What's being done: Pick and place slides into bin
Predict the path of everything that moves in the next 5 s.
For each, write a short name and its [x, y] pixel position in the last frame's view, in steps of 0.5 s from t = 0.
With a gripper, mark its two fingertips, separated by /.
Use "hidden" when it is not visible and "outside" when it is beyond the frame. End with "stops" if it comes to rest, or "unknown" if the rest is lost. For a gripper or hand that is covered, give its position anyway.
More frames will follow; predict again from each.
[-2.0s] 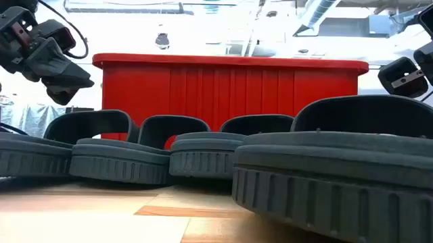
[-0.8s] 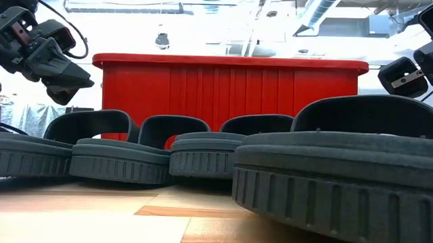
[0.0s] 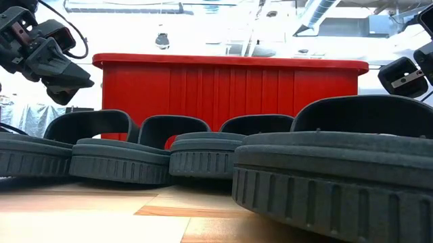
robot's left gripper: [93, 84]/[89, 78] [93, 84]/[89, 78] [93, 83]/[89, 78] [99, 83]/[96, 78] [98, 26]/[93, 17] [14, 58]/outside outside outside outside outside [12, 36]/outside

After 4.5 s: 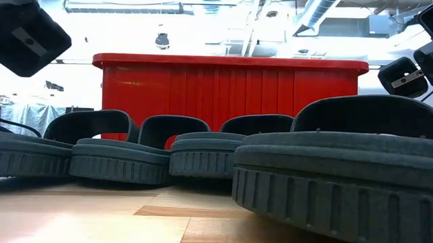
black slide sandal: [60, 146] [60, 146] [60, 146] [60, 146] [60, 146] [60, 146] [60, 146] [58, 148] [55, 151] [55, 151] [46, 149]
robot's left gripper: outside [12, 36]/outside outside outside outside outside outside outside outside outside outside

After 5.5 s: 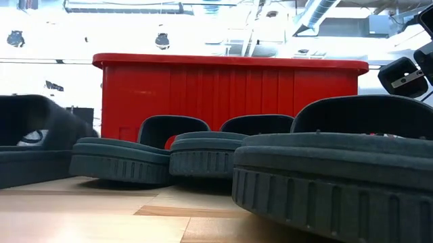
black slide sandal: [27, 145] hidden hidden hidden hidden [167, 3] [169, 29] hidden hidden hidden hidden
robot's left gripper: outside outside outside outside outside outside [172, 5]/[172, 5] [172, 62]/[172, 62] [165, 100]/[165, 100] [159, 108]/[159, 108] [149, 123]/[148, 123]

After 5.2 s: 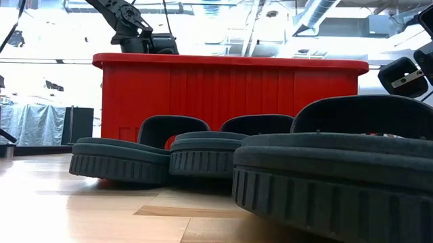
robot's left gripper: [151, 123]/[149, 123] [153, 122]/[149, 123] [152, 121]/[147, 123] [169, 91]/[166, 92] [186, 46]/[184, 43] outside outside outside outside outside outside
robot's right gripper: outside outside outside outside outside outside [425, 58]/[410, 66] [421, 59]/[408, 67] [415, 34]/[404, 46] [389, 21]/[382, 33] outside/[359, 5]

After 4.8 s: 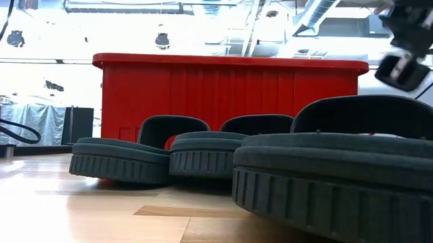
black slide sandal: [355, 169] [355, 169] [355, 169] [355, 169] [357, 165] [368, 163] [385, 163] [403, 162] [389, 125] [344, 87] [299, 48]
robot's right gripper: [385, 11]/[378, 23] outside [349, 87]/[351, 94] [377, 146]/[379, 154] [357, 174]/[363, 182] [359, 184]/[360, 185] [358, 179]/[359, 180] [362, 148]/[362, 149] [341, 88]/[341, 88] [302, 17]/[303, 18] outside

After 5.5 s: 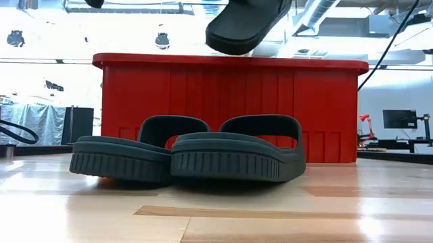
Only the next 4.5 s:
black slide sandal: [254, 10] [248, 7] [238, 1] [233, 0] [228, 0] [224, 0] [222, 0] [214, 0] [205, 0] [196, 0]
robot's left gripper: outside outside outside/[176, 0] outside/[176, 5] [189, 12]/[182, 25] [189, 20]/[183, 34] [184, 23]/[184, 24] [178, 10]/[178, 10] [175, 2]/[175, 2] [175, 4]/[175, 4]
robot's right gripper: outside outside outside outside outside outside outside outside outside outside/[270, 9]

